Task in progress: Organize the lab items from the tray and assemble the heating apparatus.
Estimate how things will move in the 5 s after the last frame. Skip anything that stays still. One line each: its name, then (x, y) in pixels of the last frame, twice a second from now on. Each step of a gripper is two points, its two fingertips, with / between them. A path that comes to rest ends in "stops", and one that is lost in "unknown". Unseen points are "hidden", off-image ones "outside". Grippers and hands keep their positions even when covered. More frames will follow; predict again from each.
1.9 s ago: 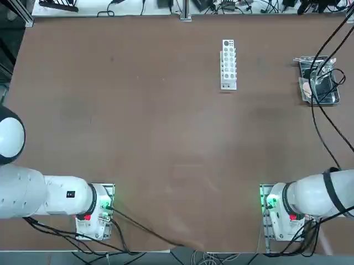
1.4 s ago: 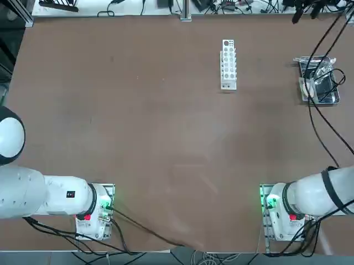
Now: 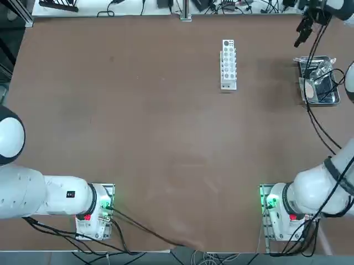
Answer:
right gripper: (296, 46)/(298, 30) (290, 55)/(290, 40) (294, 62)/(292, 47) (296, 64)/(294, 50) (296, 66)/(293, 54) (296, 67)/(293, 56) stops

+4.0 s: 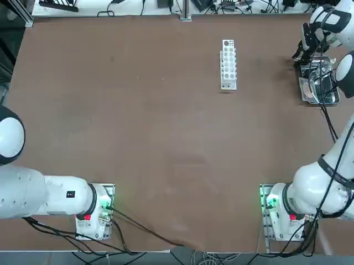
clear glass test tube: (306, 60) (306, 60) (306, 60) (306, 60) (307, 58) (309, 49) (306, 37) (292, 29) (271, 24) (251, 23) (238, 25)
right gripper: (296, 66)/(294, 57) (296, 65)/(294, 57) (295, 64)/(294, 57) (295, 63)/(294, 57) (296, 61)/(295, 54) (299, 52)/(297, 45) (295, 38)/(294, 30) (283, 23)/(282, 15) (269, 13)/(268, 6) (252, 9)/(251, 3) (240, 9)/(239, 3)

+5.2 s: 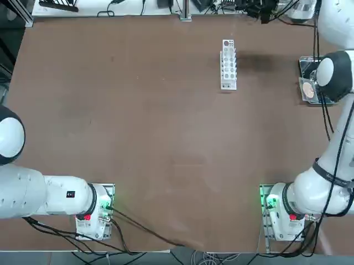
clear glass test tube: (233, 26) (229, 29) (228, 30) (228, 33) (228, 35) (228, 38) (227, 39) stops
right gripper: (236, 9)/(236, 4) (232, 14)/(231, 8) (231, 15)/(231, 10) (231, 19)/(230, 13) (231, 22)/(230, 16) (230, 25)/(229, 18) (230, 28)/(229, 19) (231, 30)/(230, 19) (234, 31)/(233, 18) (249, 27)/(247, 13) (269, 27)/(267, 14)

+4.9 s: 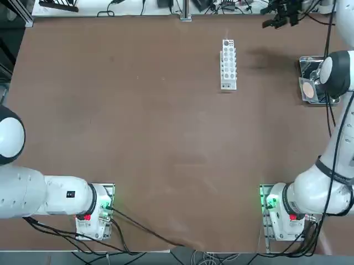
right gripper: (263, 25)/(261, 12) (288, 33)/(287, 22) (313, 40)/(315, 30) (327, 45)/(331, 35) (329, 51)/(334, 40) (328, 56)/(332, 46) (327, 62)/(330, 52) (325, 64)/(328, 54) (325, 65)/(328, 55) stops

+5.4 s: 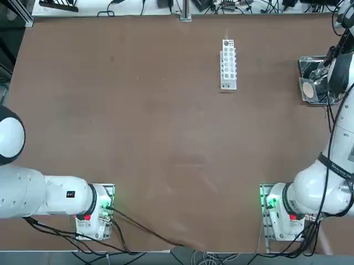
glass alcohol lamp: (321, 70) (318, 70) (315, 51) (308, 38) (293, 47) (280, 58) (276, 69) (274, 76) (272, 80) stops
right gripper: (325, 65)/(328, 59) (326, 59)/(329, 54) (319, 42)/(324, 40) (310, 31)/(317, 31) (293, 40)/(300, 40) (279, 52)/(286, 53) (274, 63)/(281, 64) (273, 69)/(280, 71) (271, 74)/(278, 75) (270, 74)/(279, 76) (269, 62)/(283, 64)

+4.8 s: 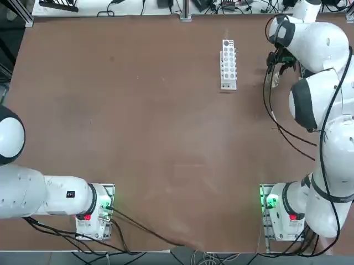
right gripper: (268, 71)/(281, 73) (270, 54)/(284, 55) (283, 35)/(298, 36) (292, 33)/(308, 34) (304, 38)/(320, 42) (316, 47)/(333, 51) (322, 52)/(339, 59) (330, 53)/(342, 65) (328, 60)/(340, 73) (329, 63)/(339, 76) (329, 64)/(339, 78)

